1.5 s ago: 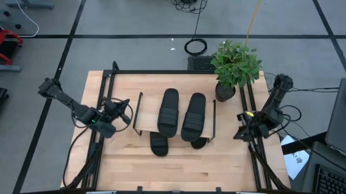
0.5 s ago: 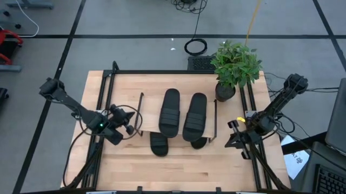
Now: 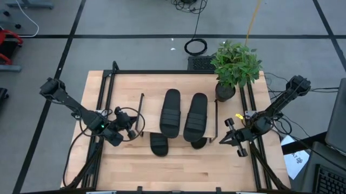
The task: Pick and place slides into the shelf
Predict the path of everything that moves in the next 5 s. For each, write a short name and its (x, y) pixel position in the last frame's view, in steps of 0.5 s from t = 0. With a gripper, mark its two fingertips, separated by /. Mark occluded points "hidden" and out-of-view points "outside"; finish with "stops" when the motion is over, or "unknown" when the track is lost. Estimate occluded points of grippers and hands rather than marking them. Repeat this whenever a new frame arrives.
robot's left gripper: (139, 117)/(139, 117) (143, 122)/(143, 122) (143, 124)/(143, 124) (143, 123)/(143, 123) (136, 109)/(136, 109) (141, 141)/(141, 141) (145, 163)/(145, 163) (156, 155)/(155, 158) (157, 145)/(156, 152) (158, 143)/(158, 149) (160, 140)/(159, 144)

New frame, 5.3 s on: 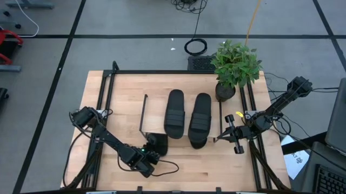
black slide sandal: (159, 134) (165, 135) (167, 130) (167, 131) (167, 131) (167, 131) (167, 131) (167, 129) (168, 128) stops
robot's left gripper: (160, 144)/(159, 144) (164, 144)/(164, 145) (168, 138)/(168, 138) (168, 141)/(167, 144) (168, 151)/(168, 155) (165, 159)/(165, 159) (166, 155)/(166, 155) (165, 147)/(165, 147) (167, 158)/(167, 158) (163, 159)/(163, 159) (166, 155)/(166, 155)

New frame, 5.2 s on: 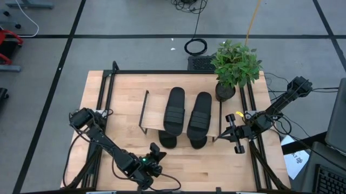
black slide sandal: (175, 112) (175, 112) (175, 112) (175, 112) (175, 112) (176, 109) (178, 105) stops
robot's left gripper: (166, 154)/(166, 154) (166, 154)/(166, 154) (166, 154)/(166, 154) (166, 154)/(166, 154) (167, 153)/(167, 153) (172, 130)/(172, 130) (172, 139)/(172, 139) (151, 128)/(151, 128) (147, 122)/(147, 122) (148, 124)/(148, 124) (145, 117)/(145, 117)
robot's right gripper: (218, 137)/(218, 137) (218, 137)/(218, 137) (218, 137)/(218, 137) (218, 137)/(218, 137) (218, 137)/(218, 137) (225, 129)/(225, 129) (221, 131)/(221, 131) (216, 132)/(216, 132) stops

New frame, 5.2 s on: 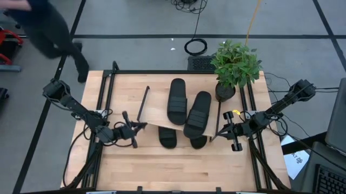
wooden shelf with black metal frame: (181, 113) (181, 113) (181, 113) (181, 111) (182, 113) (183, 115) (183, 117) (181, 120) stops
black slide sandal: (177, 102) (177, 102) (177, 102) (177, 101) (178, 103) (179, 105) (179, 107) (177, 110) stops
robot's left gripper: (147, 123)/(147, 123) (136, 110)/(136, 110) (140, 106)/(140, 106) (140, 102)/(140, 102) (144, 111)/(144, 111) (145, 122)/(145, 122) (144, 129)/(144, 129) (143, 136)/(143, 136) stops

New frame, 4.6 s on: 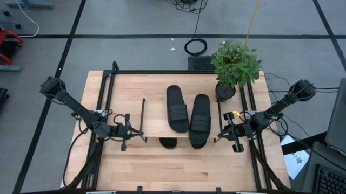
robot's left gripper: (143, 134)/(143, 134) (143, 133)/(143, 134) (143, 127)/(143, 132) (140, 123)/(141, 130) (133, 114)/(136, 119) (136, 128)/(136, 128) (136, 132)/(136, 132) (127, 123)/(127, 123) (129, 114)/(129, 114) (129, 122)/(129, 122) (129, 119)/(129, 120)
robot's right gripper: (218, 136)/(218, 136) (218, 136)/(218, 136) (218, 136)/(218, 136) (218, 136)/(218, 136) (218, 136)/(218, 136) (217, 137)/(217, 137) (218, 136)/(218, 136) (216, 131)/(216, 131) (215, 128)/(215, 128) (222, 129)/(222, 129) (223, 132)/(223, 132)

